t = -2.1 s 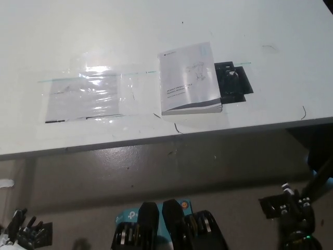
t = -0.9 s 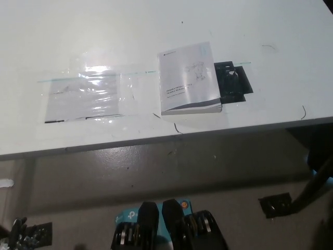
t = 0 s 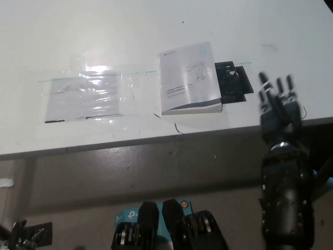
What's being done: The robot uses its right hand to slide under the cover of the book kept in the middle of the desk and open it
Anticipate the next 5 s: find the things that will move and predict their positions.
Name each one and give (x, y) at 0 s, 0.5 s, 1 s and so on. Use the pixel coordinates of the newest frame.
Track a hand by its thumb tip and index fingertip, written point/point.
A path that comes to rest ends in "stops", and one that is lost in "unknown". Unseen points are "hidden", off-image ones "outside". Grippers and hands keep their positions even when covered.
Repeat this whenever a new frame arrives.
left black robot hand: (24, 221)/(44, 230) (26, 223)/(44, 230) (25, 226)/(45, 230) (25, 227)/(45, 230) (26, 227)/(45, 230) (24, 229)/(45, 230) (24, 229)/(45, 230) (24, 231)/(44, 232) (23, 234)/(44, 235) (21, 236)/(42, 239) (21, 236)/(42, 238)
right black robot hand: (261, 74)/(261, 93) (247, 86)/(246, 102) (224, 76)/(226, 92) (208, 74)/(210, 89) (212, 74)/(214, 90) (223, 71)/(223, 87) (224, 70)/(224, 86) (216, 77)/(219, 95) (210, 80)/(215, 100) (192, 75)/(200, 99) (170, 73)/(186, 88)

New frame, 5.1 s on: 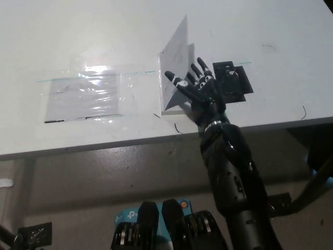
white paperback book: (187, 76) (187, 79) (171, 78) (164, 79) (163, 83) (163, 79) (166, 76) stops
left black robot hand: (21, 235)/(42, 238) (21, 233)/(43, 235) (22, 229)/(44, 231) (22, 226)/(44, 230) (21, 224)/(44, 230) (21, 227)/(43, 231) (15, 238)/(36, 246) (15, 240)/(36, 248) (16, 236)/(39, 241) (19, 231)/(44, 232) (20, 230)/(44, 231)
right black robot hand: (166, 73)/(184, 86) (150, 88)/(172, 93) (126, 94)/(146, 89) (121, 107)/(139, 97) (124, 124)/(141, 112) (136, 97)/(154, 86) (172, 43)/(188, 37) (261, 82)/(271, 82) (316, 125)/(325, 130) (319, 153)/(330, 160) (293, 169)/(309, 178)

